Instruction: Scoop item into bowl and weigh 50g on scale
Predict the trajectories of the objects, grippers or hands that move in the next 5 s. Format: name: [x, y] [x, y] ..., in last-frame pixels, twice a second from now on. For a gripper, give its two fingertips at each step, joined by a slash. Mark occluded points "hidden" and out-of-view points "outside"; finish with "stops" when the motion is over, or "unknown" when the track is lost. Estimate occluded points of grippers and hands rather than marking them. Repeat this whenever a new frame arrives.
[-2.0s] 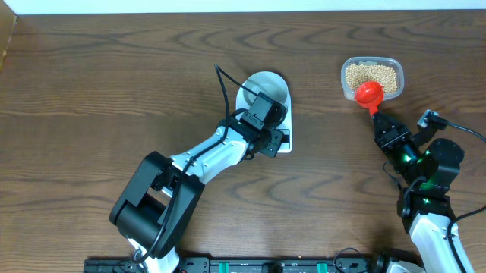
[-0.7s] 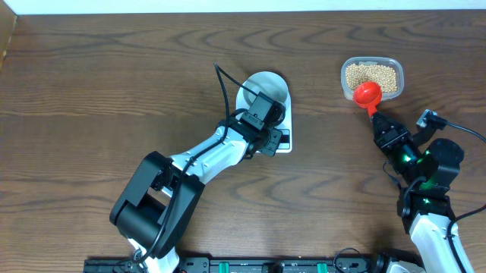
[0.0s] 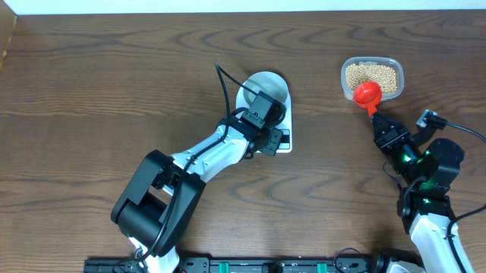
red measuring scoop: [368, 97] [371, 97] [374, 89] [376, 86] [370, 94] [363, 101] [351, 103] [347, 103] [367, 102] [387, 81] [387, 73]
robot's left gripper: [270, 138]/[271, 138] [267, 119]/[268, 120] [173, 77]/[174, 77] [77, 94]/[83, 89] [72, 97]/[84, 88] [77, 91]/[93, 83] [98, 56]/[116, 52] [102, 58]/[120, 55] [106, 88]/[139, 79] [154, 111]/[182, 112] [181, 104]/[206, 112]
robot's right gripper: [375, 114]/[375, 114] [377, 114]/[377, 114] [379, 108]/[379, 108] [382, 105]/[382, 105] [376, 112]/[376, 112] [372, 116]/[372, 116] [360, 119]/[360, 119] [361, 111]/[361, 111] [376, 114]/[376, 114] [389, 87]/[389, 87] [389, 80]/[389, 80]

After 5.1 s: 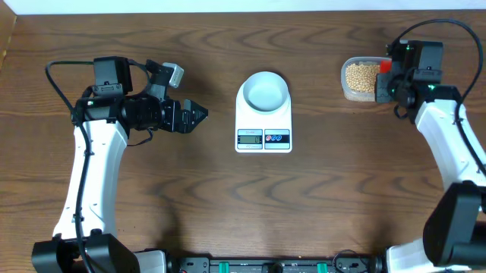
red measuring scoop: [387, 72] [379, 74] [379, 78] [378, 78] [377, 79] [379, 80] [384, 78] [382, 76] [379, 73] [365, 70] [343, 61]
robot's right gripper: [387, 81]/[387, 81] [373, 87]/[373, 87] [380, 87]/[380, 87] [373, 89]/[373, 89] [378, 91]/[378, 91] [385, 91]/[385, 91] [395, 89]/[395, 89] [393, 87]/[393, 87] [391, 85]/[391, 85] [382, 84]/[382, 84] [356, 73]/[356, 73]

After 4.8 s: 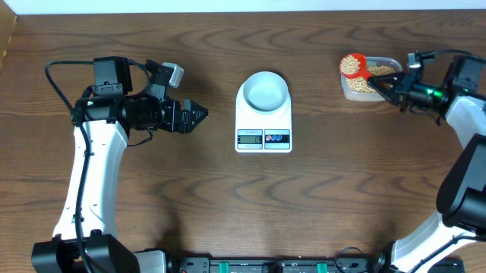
red measuring scoop: [355, 67] [319, 61] [283, 68] [269, 75] [270, 80] [270, 86] [272, 87] [272, 87] [267, 87] [267, 85] [267, 83]
robot's right gripper: [367, 79]/[367, 79] [336, 69]/[336, 69] [295, 80]/[295, 80] [289, 90]/[289, 90] [292, 97]/[292, 97] [289, 99]/[289, 99] [291, 98]/[291, 98] [293, 96]/[293, 96] [282, 99]/[282, 99] [286, 90]/[286, 90] [280, 96]/[280, 96]

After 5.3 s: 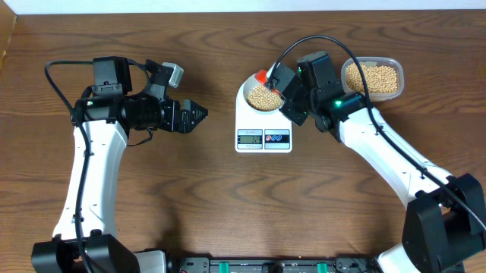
red measuring scoop: [267, 81] [279, 59] [323, 70] [381, 75] [389, 79] [383, 77] [378, 75] [375, 75] [372, 74] [372, 74] [364, 69]
robot's right gripper: [283, 95]/[283, 95] [295, 77]/[295, 77] [326, 86]/[326, 86] [379, 91]/[379, 91] [376, 99]/[376, 99] [369, 92]/[369, 92] [363, 94]/[363, 94] [359, 94]/[359, 94] [368, 85]/[368, 85] [372, 87]/[372, 87] [372, 83]/[372, 83]

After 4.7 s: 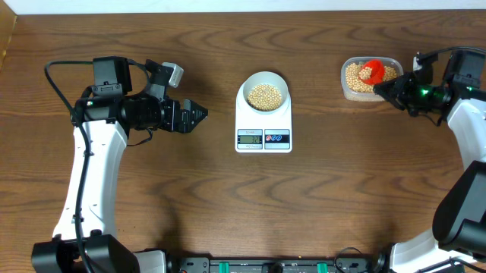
red measuring scoop: [372, 74] [353, 65] [325, 55] [288, 65] [274, 70] [274, 75] [268, 82] [273, 82] [274, 80] [273, 78] [268, 78]
robot's right gripper: [376, 87]/[376, 87] [366, 80]/[366, 80] [332, 72]/[332, 72] [296, 82]/[296, 82] [280, 88]/[280, 88] [285, 91]/[285, 91] [275, 101]/[275, 101] [284, 99]/[284, 99] [282, 99]/[282, 99] [283, 95]/[283, 95] [278, 96]/[278, 96]

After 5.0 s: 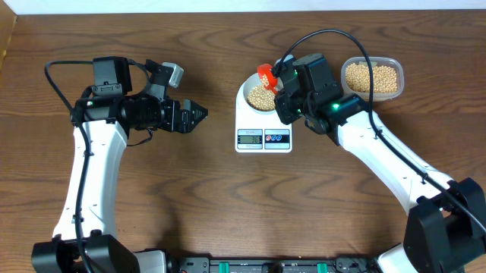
red measuring scoop: [268, 78] [268, 81] [267, 85] [266, 86] [265, 87] [268, 84] [272, 79] [297, 53] [358, 67] [410, 80] [397, 73]
robot's right gripper: [278, 96]/[278, 96] [280, 102]/[280, 102] [280, 102]/[280, 102] [278, 101]/[278, 101] [278, 102]/[278, 102] [277, 103]/[277, 103] [285, 97]/[285, 97] [309, 77]/[309, 77] [383, 97]/[383, 97] [405, 108]/[405, 108] [398, 88]/[398, 88]

